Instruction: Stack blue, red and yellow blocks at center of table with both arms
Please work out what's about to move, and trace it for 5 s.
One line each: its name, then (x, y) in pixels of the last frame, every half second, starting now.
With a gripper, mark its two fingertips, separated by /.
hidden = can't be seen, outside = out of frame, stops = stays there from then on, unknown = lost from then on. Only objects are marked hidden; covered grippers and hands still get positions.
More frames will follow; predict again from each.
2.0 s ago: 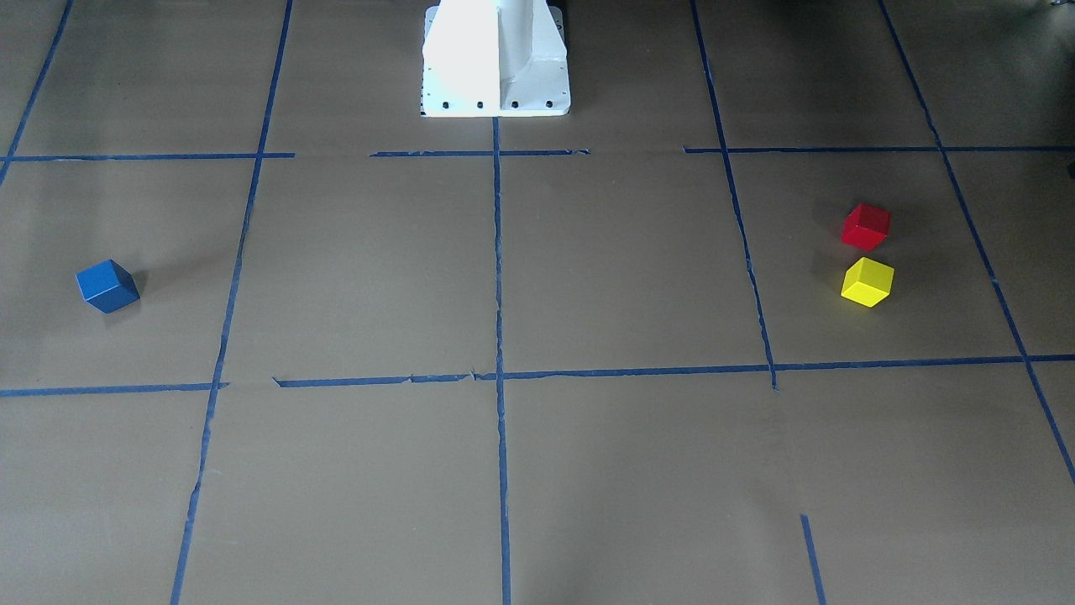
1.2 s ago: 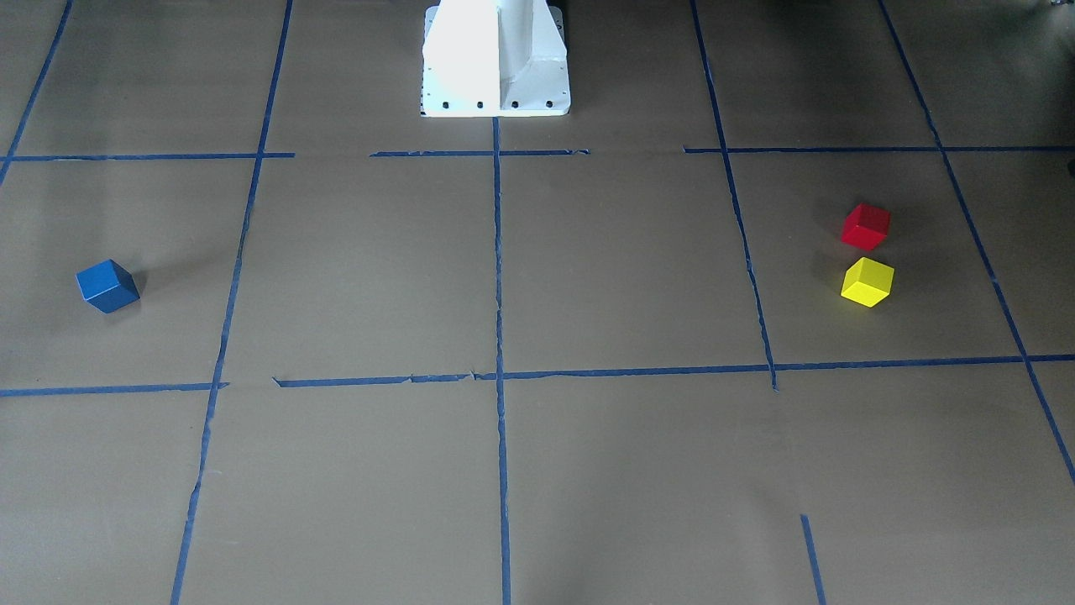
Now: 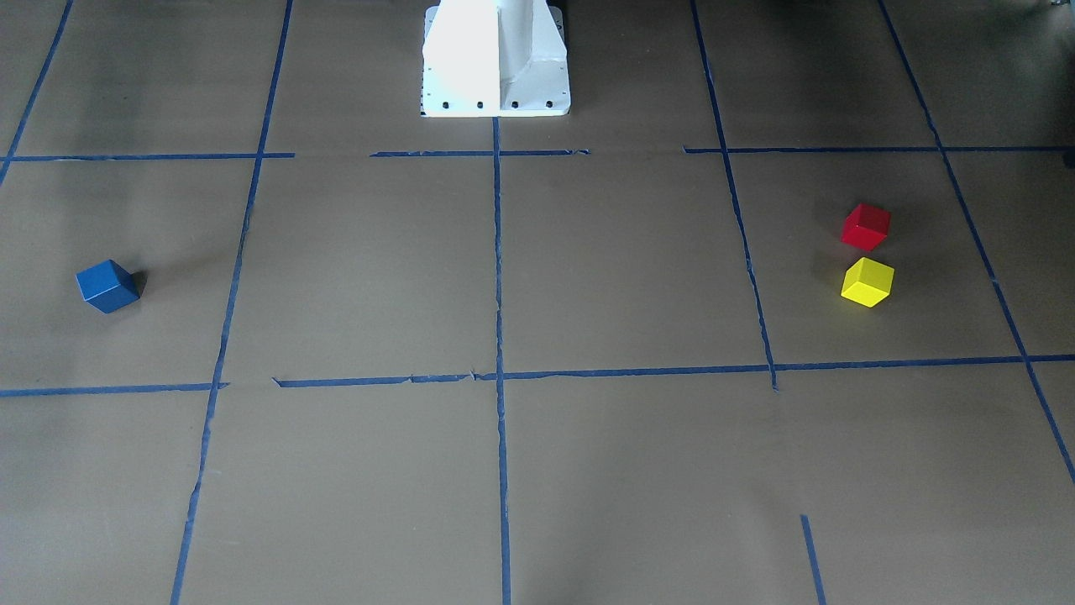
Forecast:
blue block: (107, 286) (107, 286) (107, 286) (107, 286) (193, 272) (281, 258) (368, 244) (413, 249) (456, 254) (500, 259) (502, 259)
robot's left gripper: outside/(1069, 164) outside/(1069, 163) outside/(1069, 161) outside/(1069, 159) outside/(1068, 157) outside/(1068, 156) outside/(1068, 156) outside/(1068, 156) outside/(1068, 156) outside/(1066, 157) (1063, 189)/(1000, 172)
robot's right gripper: outside (68, 226)/(1, 252) (100, 249)/(36, 278) (123, 267)/(67, 295) (133, 277)/(99, 294) (242, 252)/(208, 266) (432, 243)/(398, 247) (502, 258)/(468, 257) (514, 254)/(481, 253) (520, 252)/(474, 253) (506, 234)/(448, 239)

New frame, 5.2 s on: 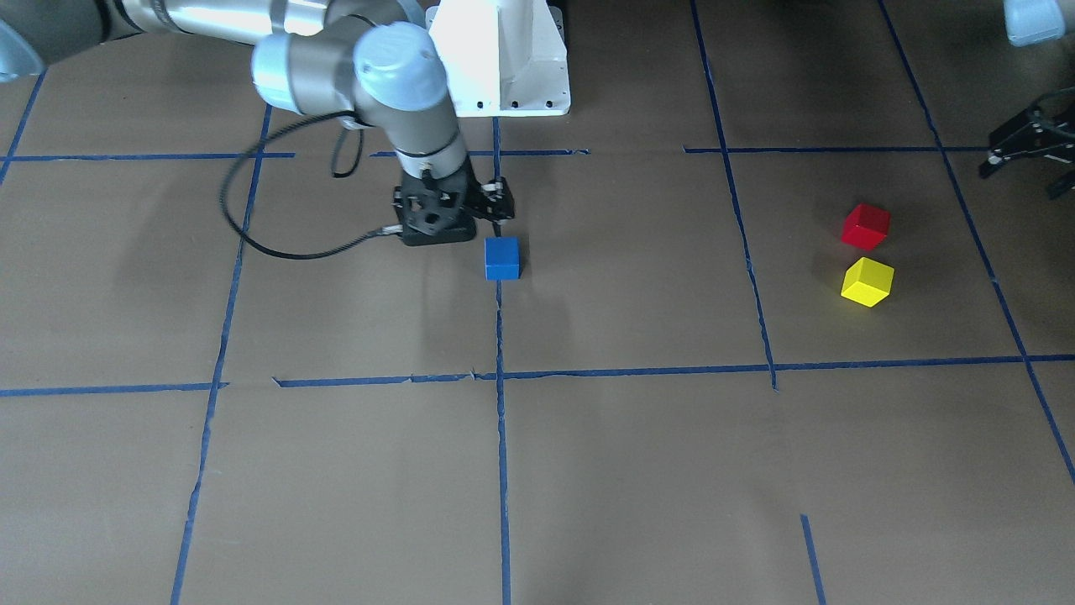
red block: (865, 225) (865, 225) (865, 225) (865, 225) (865, 225) (865, 225) (859, 227) (840, 232) (765, 234) (655, 234) (545, 234)
robot's left gripper: (1025, 199)/(964, 179) (965, 214)/(906, 193) (935, 230)/(879, 215) (916, 236)/(861, 221) (902, 230)/(850, 213) (902, 229)/(850, 213) (890, 233)/(849, 220) (867, 234)/(837, 224) (769, 242)/(738, 233) (606, 224)/(571, 220) (523, 234)/(487, 232)
robot's right gripper: (474, 223)/(415, 230) (430, 214)/(370, 223) (427, 214)/(367, 223) (428, 213)/(368, 222) (429, 212)/(369, 221) (429, 212)/(370, 221) (415, 210)/(355, 219) (309, 204)/(246, 210) (159, 206)/(89, 219) (89, 206)/(17, 224) (86, 207)/(14, 225)

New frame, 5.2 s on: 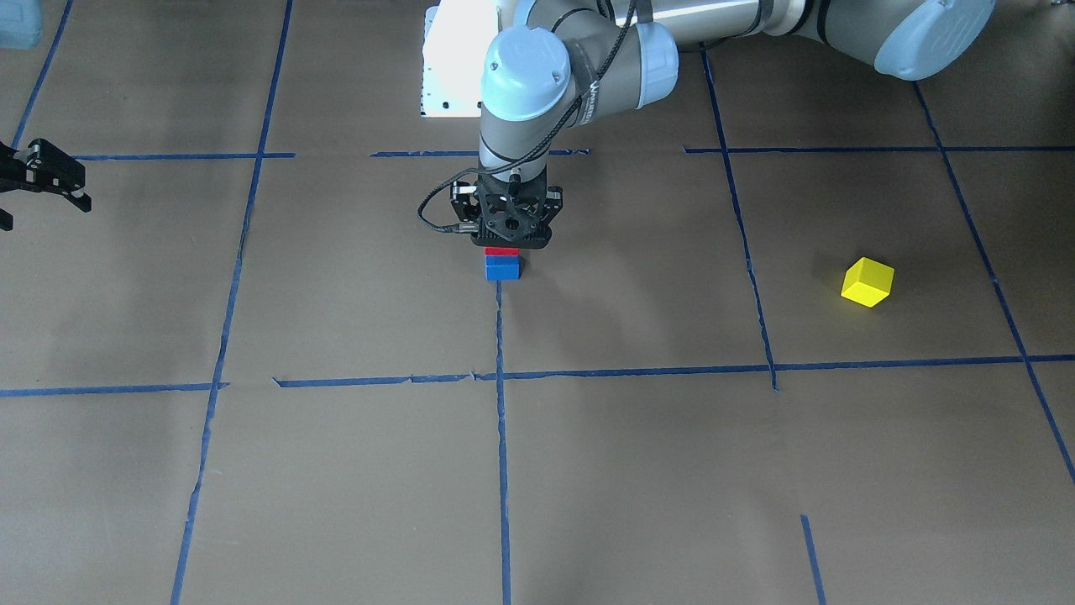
robot's left gripper: (519, 237)/(483, 236) (522, 245)/(487, 244) (521, 245)/(486, 244) (524, 242)/(480, 241) (526, 234)/(465, 231) (628, 212)/(562, 202) (819, 226)/(754, 203) (903, 249)/(840, 229) (911, 286)/(852, 267) stops

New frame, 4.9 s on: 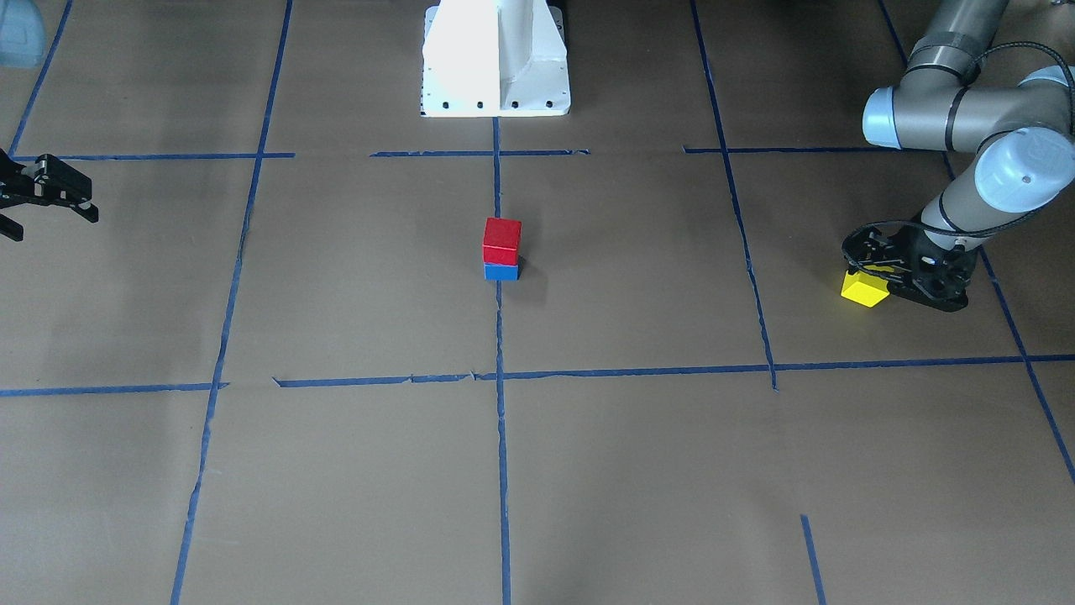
yellow block: (867, 281) (867, 281) (840, 276) (758, 263) (650, 235) (528, 198) (515, 205) (506, 214) (502, 218) stops
robot's left gripper: (911, 291)/(853, 273) (898, 291)/(844, 273) (872, 291)/(839, 279) (753, 270)/(719, 262) (602, 216)/(566, 215) (543, 202)/(506, 202) (525, 209)/(487, 212) (520, 221)/(482, 223) stops

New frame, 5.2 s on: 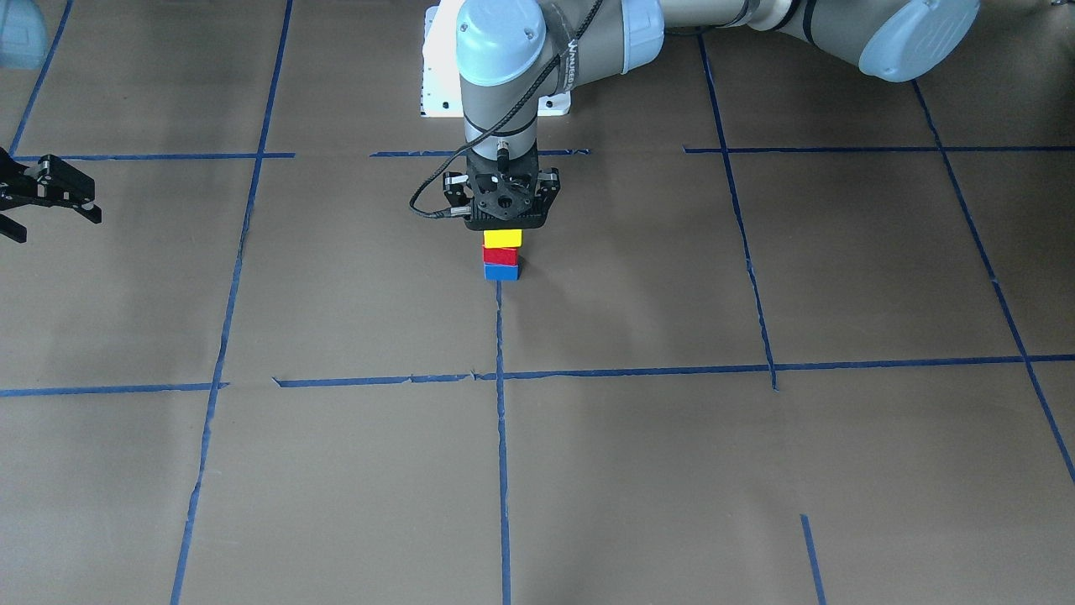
robot's left gripper: (520, 228)/(483, 229) (520, 226)/(481, 228) (527, 213)/(463, 213) (643, 191)/(576, 184) (867, 167)/(799, 153) outside/(1024, 164) outside outside stops
robot's right gripper: (97, 219)/(27, 237) (96, 219)/(27, 237) (96, 219)/(27, 237) (70, 220)/outside outside outside outside outside outside outside outside

